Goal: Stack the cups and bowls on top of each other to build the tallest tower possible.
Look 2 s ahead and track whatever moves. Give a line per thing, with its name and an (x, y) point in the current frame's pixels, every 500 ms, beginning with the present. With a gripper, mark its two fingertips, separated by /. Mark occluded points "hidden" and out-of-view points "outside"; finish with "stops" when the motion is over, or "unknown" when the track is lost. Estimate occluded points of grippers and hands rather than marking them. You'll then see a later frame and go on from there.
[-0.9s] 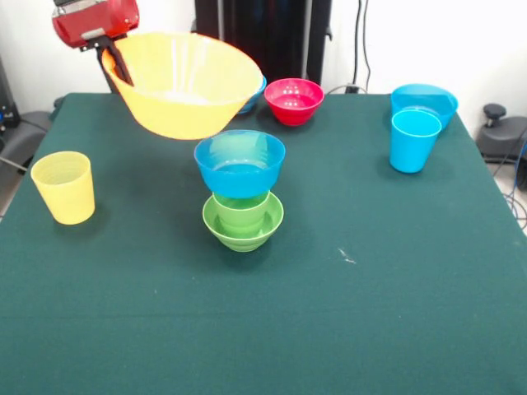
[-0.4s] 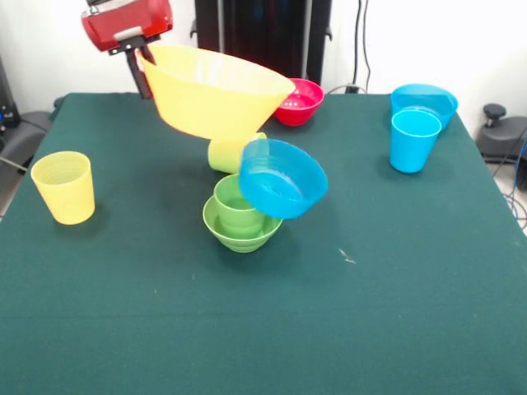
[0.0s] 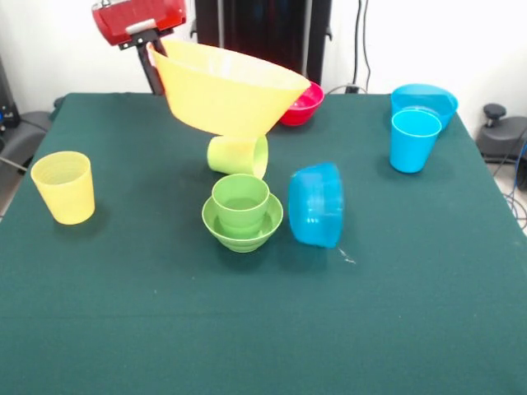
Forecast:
large orange-yellow bowl: (228, 87) (242, 84) (279, 89) (303, 92) (301, 80)
translucent blue bowl: (316, 205) (300, 206) stops
lime green cup: (238, 155) (236, 157) (234, 161) (228, 167) (223, 173)
gripper: (170, 91)/(170, 91) (180, 85)/(180, 85) (217, 93)/(217, 93) (248, 100)/(248, 100) (242, 93)/(242, 93)

